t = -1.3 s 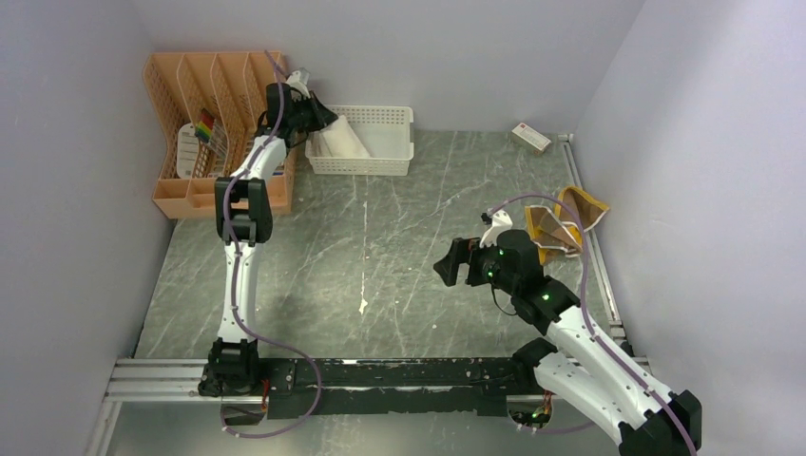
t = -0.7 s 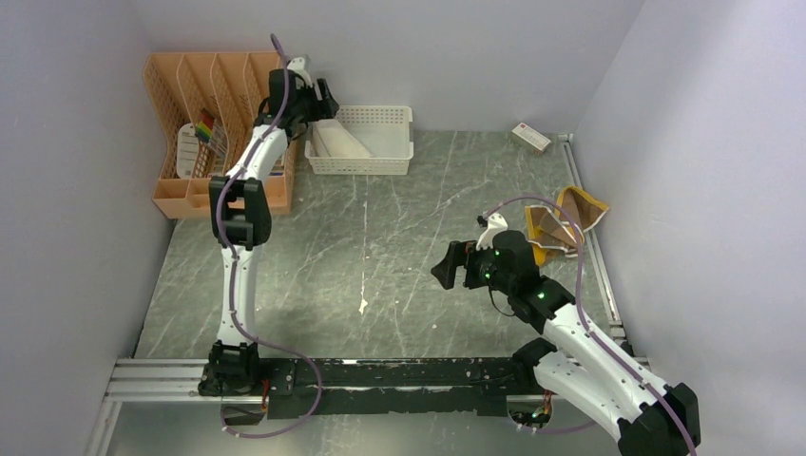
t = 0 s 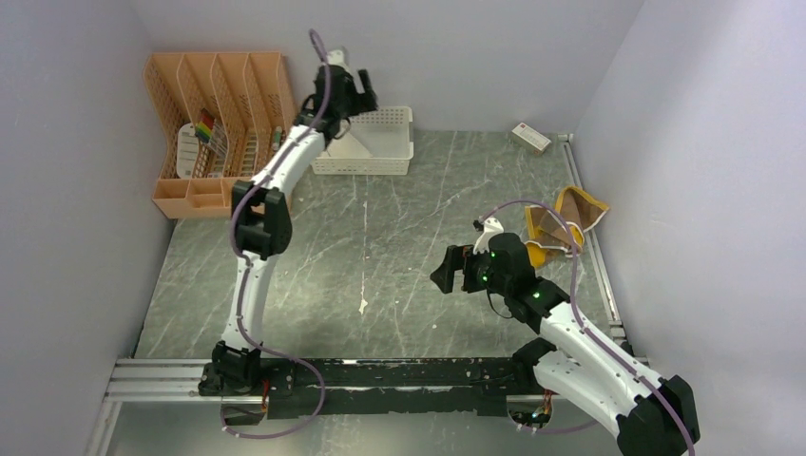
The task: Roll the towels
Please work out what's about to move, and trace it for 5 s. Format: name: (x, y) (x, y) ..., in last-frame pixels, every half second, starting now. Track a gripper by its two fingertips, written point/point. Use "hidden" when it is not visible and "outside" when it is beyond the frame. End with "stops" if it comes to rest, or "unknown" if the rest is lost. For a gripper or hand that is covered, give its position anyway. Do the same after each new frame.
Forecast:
yellow and brown bear towel: (562, 224) (562, 224) (562, 224) (562, 224) (559, 225) (556, 226) (517, 220) (443, 222) (412, 231) stops
rolled white towel: (338, 140) (332, 140) (326, 140) stops
white plastic basket: (360, 140) (355, 140) (349, 140) stops
robot's left gripper: (348, 102)/(376, 97) (360, 146)/(385, 140) (333, 149)/(358, 142) (326, 130)/(355, 126) (342, 143)/(373, 142) (339, 210)/(368, 210) (324, 216)/(354, 216) (262, 201)/(295, 192) (312, 243)/(339, 238) (429, 264)/(456, 282) (342, 228)/(371, 225)
robot's right gripper: (432, 275)/(463, 270) (432, 275)/(463, 270) (431, 274)/(461, 269) (441, 244)/(475, 244) (541, 213)/(570, 238) (557, 232)/(582, 257) (512, 225)/(513, 225) (405, 178)/(406, 178) (470, 220)/(504, 227) (522, 214)/(553, 233) (518, 224)/(546, 243)

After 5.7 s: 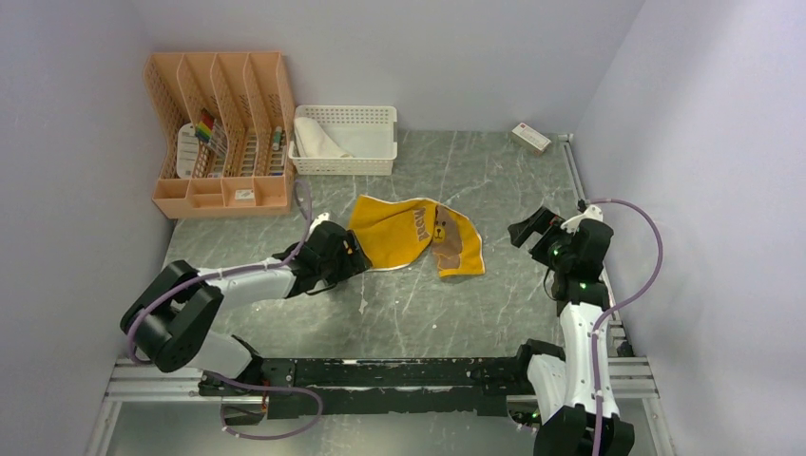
yellow and brown bear towel: (417, 234) (417, 234) (370, 216) (326, 199) (332, 155) (330, 158) (321, 168) (332, 151) (313, 163) (311, 159) (319, 162)
robot's left gripper: (348, 273)/(371, 263) (367, 261)/(367, 261) (340, 197)/(340, 197) (314, 126)/(314, 126) (325, 58)/(325, 58) (323, 66)/(323, 66) (325, 70)/(325, 70) (314, 63)/(314, 63) (300, 61)/(300, 61) (297, 60)/(297, 60) (321, 76)/(321, 76)
robot's right gripper: (511, 227)/(540, 243) (509, 227)/(538, 242) (510, 225)/(541, 239) (465, 233)/(499, 232) (382, 245)/(417, 226) (333, 241)/(365, 216) (295, 291)/(329, 262) (308, 247)/(344, 238) (330, 248)/(360, 238) (277, 262)/(317, 232) (344, 245)/(377, 220)

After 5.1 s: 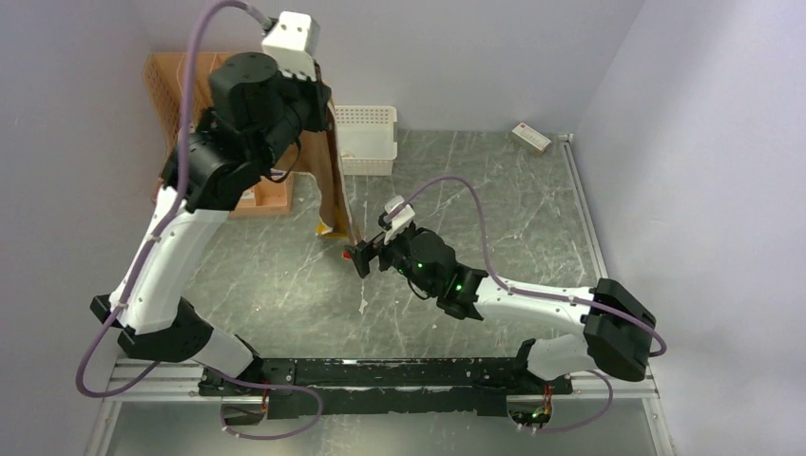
yellow and brown bear towel: (321, 163) (347, 185) (338, 181) (336, 180) (332, 178) (328, 179) (338, 191) (370, 193) (384, 264) (382, 259) (389, 219)
robot's left gripper: (330, 88)/(330, 88) (342, 110)/(342, 110) (331, 102)/(331, 102) (326, 102)/(326, 102) (317, 98)/(317, 98) (311, 96)/(311, 96) (285, 94)/(285, 94) (259, 154)/(259, 154) (282, 240)/(282, 240) (298, 246)/(298, 246) (278, 204)/(278, 204)
robot's right gripper: (345, 246)/(378, 221) (345, 262)/(373, 240) (357, 287)/(377, 267) (351, 280)/(365, 265) (361, 265)/(370, 258) (369, 255)/(370, 255) (412, 180)/(413, 179) (506, 177)/(508, 176) (487, 223)/(488, 223) (485, 214)/(486, 214) (513, 196)/(514, 196)

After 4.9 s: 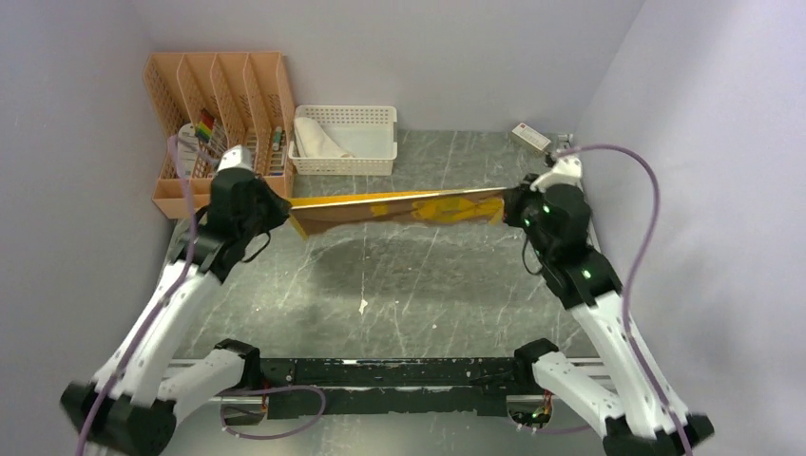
yellow and brown bear towel: (395, 209) (347, 285) (344, 290) (344, 290) (344, 290) (355, 278) (373, 258) (383, 261) (388, 272) (412, 227) (412, 217)
robot's left gripper: (285, 203)/(285, 203) (257, 254)/(257, 254) (274, 247)/(274, 247) (274, 246)/(274, 246) (274, 246)/(274, 246) (266, 209)/(266, 209) (249, 178)/(249, 178) (260, 259)/(260, 259) (298, 261)/(298, 261) (324, 195)/(324, 195) (308, 163)/(337, 152)
robot's right gripper: (508, 190)/(509, 190) (524, 232)/(525, 232) (442, 262)/(467, 258) (422, 314)/(441, 313) (419, 318)/(423, 318) (431, 231)/(432, 231) (490, 192)/(492, 192) (496, 254)/(497, 254) (489, 240)/(490, 241) (500, 195)/(500, 196) (472, 145)/(495, 164)

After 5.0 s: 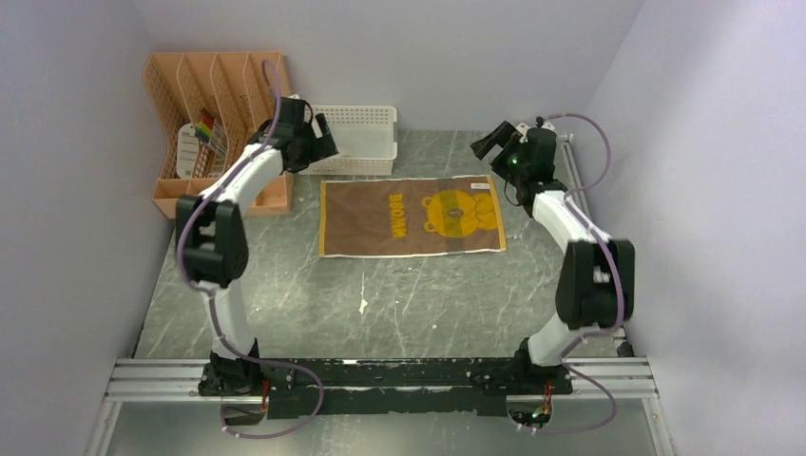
yellow and brown bear towel: (412, 217) (412, 217) (409, 224) (406, 233) (402, 242) stops
robot's left gripper: (308, 163)/(337, 152) (325, 232)/(352, 223) (325, 234)/(351, 222) (311, 260)/(337, 247) (281, 215)/(307, 203) (296, 226)/(312, 219) (298, 224)/(314, 216) (305, 214)/(315, 210) (310, 213)/(310, 213) stops
robot's right gripper: (472, 145)/(496, 164) (452, 208)/(477, 220) (456, 229)/(479, 243) (466, 252)/(489, 270) (472, 167)/(500, 177) (469, 186)/(494, 192) (472, 186)/(496, 192) (472, 186)/(497, 193) (477, 192)/(504, 199) (477, 193)/(495, 195) (470, 193)/(482, 192)

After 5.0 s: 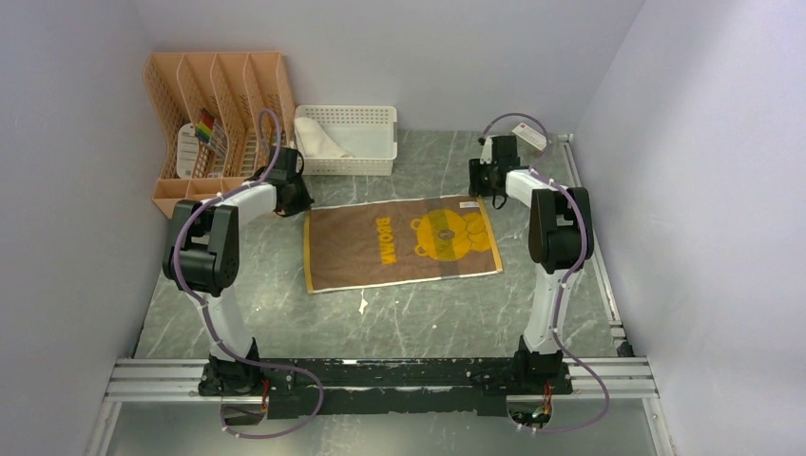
yellow and brown bear towel: (402, 243) (402, 242) (401, 223) (402, 222) (400, 229) (399, 233) stops
robot's left gripper: (310, 208)/(310, 208) (310, 207)/(310, 207) (316, 171)/(316, 171) (313, 191)/(313, 191) (311, 215)/(311, 215) (310, 220)/(310, 220) (307, 214)/(307, 214) (306, 235)/(306, 235) (296, 245)/(316, 237) (294, 234)/(315, 225) (292, 233)/(312, 224)
robot's right gripper: (469, 193)/(482, 192) (476, 196)/(477, 196) (487, 184)/(488, 184) (495, 179)/(496, 179) (491, 224)/(493, 225) (491, 243)/(492, 243) (493, 244)/(494, 244) (493, 248)/(495, 249) (483, 236)/(510, 243) (487, 232)/(506, 241) (481, 236)/(488, 240)

